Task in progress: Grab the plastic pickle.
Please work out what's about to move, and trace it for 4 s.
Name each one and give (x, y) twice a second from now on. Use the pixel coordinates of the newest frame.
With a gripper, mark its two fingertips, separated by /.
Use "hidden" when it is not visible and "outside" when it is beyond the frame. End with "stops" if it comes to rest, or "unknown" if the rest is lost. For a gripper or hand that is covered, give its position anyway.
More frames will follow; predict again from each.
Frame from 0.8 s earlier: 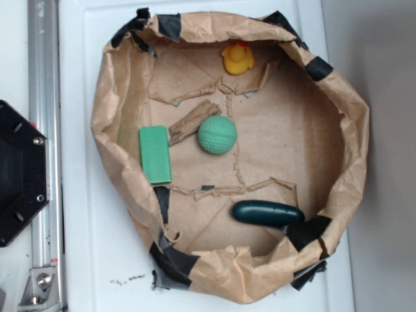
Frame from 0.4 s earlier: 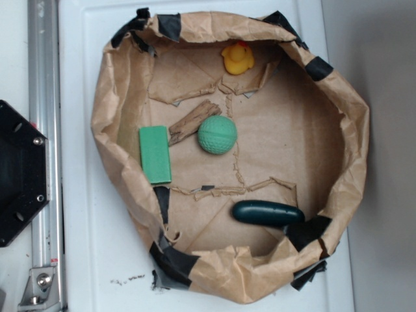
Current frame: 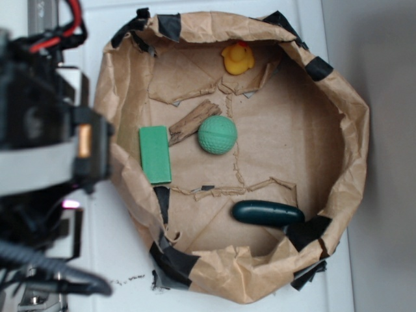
robot's right gripper: (64, 111)/(67, 210) (164, 95)/(160, 177) (237, 69)/(231, 138) (273, 133)/(248, 191) (295, 167)/(263, 218) (294, 161)/(273, 214) (282, 160)/(268, 200) (274, 169)/(263, 202) (238, 135)/(232, 178)

